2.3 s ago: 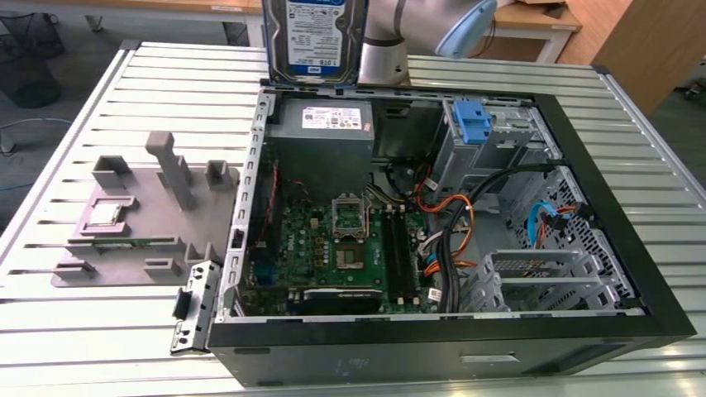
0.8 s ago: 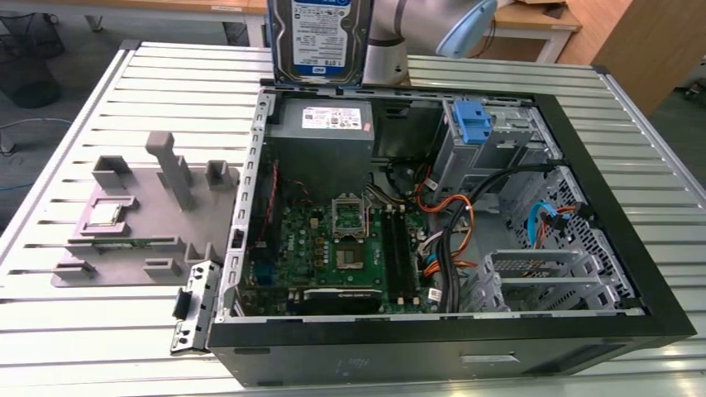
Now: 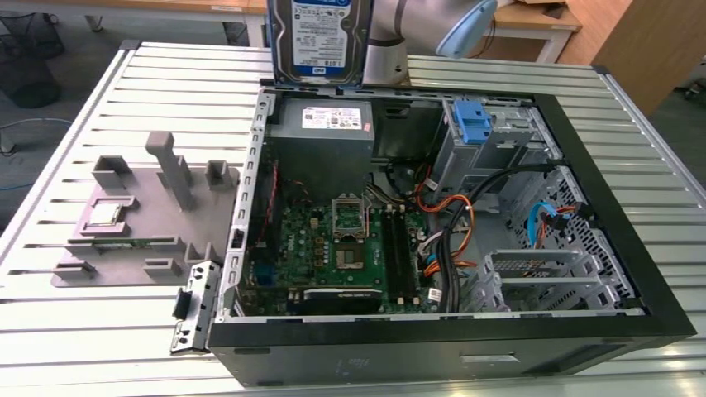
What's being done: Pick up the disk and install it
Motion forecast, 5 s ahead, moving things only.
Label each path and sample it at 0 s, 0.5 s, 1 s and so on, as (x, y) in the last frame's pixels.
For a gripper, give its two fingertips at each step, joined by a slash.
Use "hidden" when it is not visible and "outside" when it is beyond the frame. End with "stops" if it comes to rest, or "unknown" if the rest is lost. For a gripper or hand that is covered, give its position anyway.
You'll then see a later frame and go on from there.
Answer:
hard disk in blue caddy: (320, 20) (320, 21) (320, 22) (320, 23) (320, 24) (321, 25) (322, 25) (323, 25) (328, 26) (335, 26) (342, 26)

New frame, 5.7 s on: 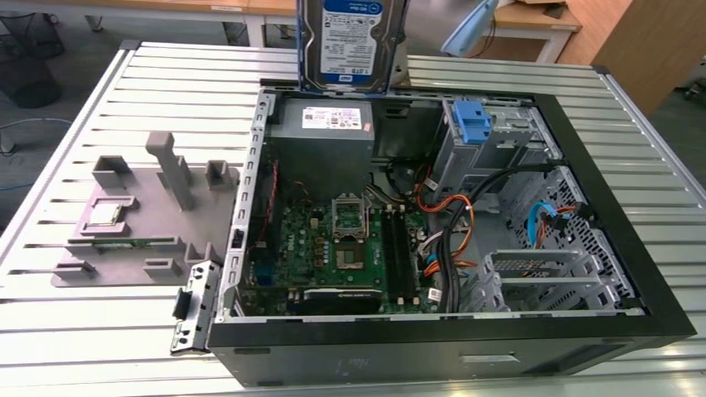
hard disk in blue caddy: (351, 26) (358, 27) (360, 27) (361, 29) (362, 31) (362, 31) (363, 31) (375, 32) (385, 32) (395, 33) (403, 33)
gripper: outside outside outside outside outside outside outside outside outside outside/(410, 1) outside/(414, 1)

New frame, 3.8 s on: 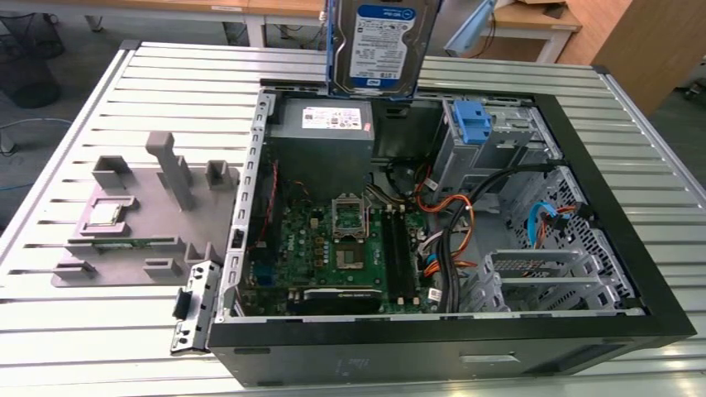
hard disk in blue caddy: (382, 32) (391, 32) (401, 33) (403, 35) (404, 37) (404, 39) (405, 43) (409, 51) (412, 60) (415, 68) (418, 77)
gripper: outside outside/(405, 0) outside/(414, 1) outside/(414, 1) outside/(414, 1) outside/(415, 4) outside/(417, 9) (415, 1)/(419, 15) (418, 11)/(422, 26) (421, 19)/(425, 34) (423, 27)/(428, 43)

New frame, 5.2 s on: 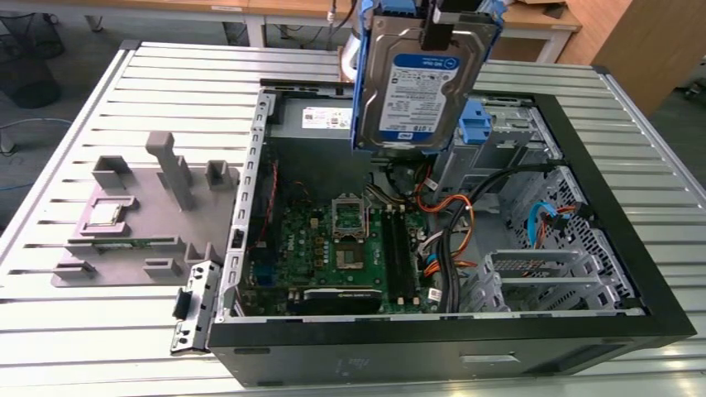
hard disk in blue caddy: (419, 82) (422, 92) (425, 103) (428, 114) (429, 118) (430, 122) stops
gripper: (425, 31)/(430, 47) (428, 40)/(433, 57) (431, 50)/(437, 67) (434, 60)/(440, 78) (436, 67)/(443, 86) stops

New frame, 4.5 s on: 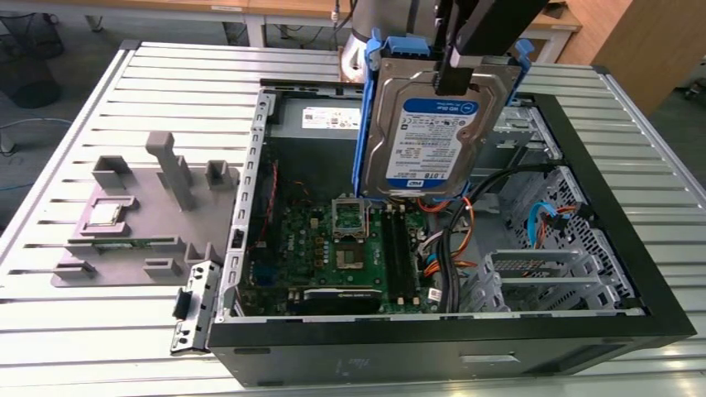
hard disk in blue caddy: (431, 127) (431, 127) (431, 127) (432, 129) (434, 135) (436, 140) (438, 146) (446, 153) (454, 161) (463, 168) (474, 168)
gripper: (438, 72)/(445, 91) (438, 72)/(445, 92) (438, 72)/(445, 92) (438, 73)/(445, 93) (441, 83)/(449, 104) (441, 82)/(448, 104) (444, 90)/(451, 114) (448, 102)/(456, 127) (456, 109)/(464, 134) (471, 113)/(480, 138) (486, 115)/(496, 141)

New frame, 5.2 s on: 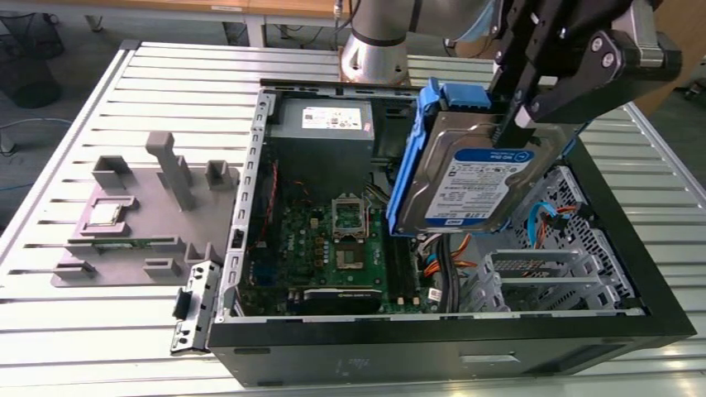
hard disk in blue caddy: (478, 169) (478, 169) (479, 169) (481, 171) (482, 172) (484, 174) (485, 178) (485, 178) (486, 179) (490, 183) (493, 187)
gripper: (490, 116)/(500, 141) (492, 116)/(502, 141) (493, 116)/(503, 142) (493, 116)/(503, 142) (494, 117)/(504, 142) (497, 122)/(507, 148) (498, 125)/(509, 152) (498, 126)/(509, 153) (499, 126)/(510, 153) (503, 130)/(514, 157) (510, 136)/(522, 164)

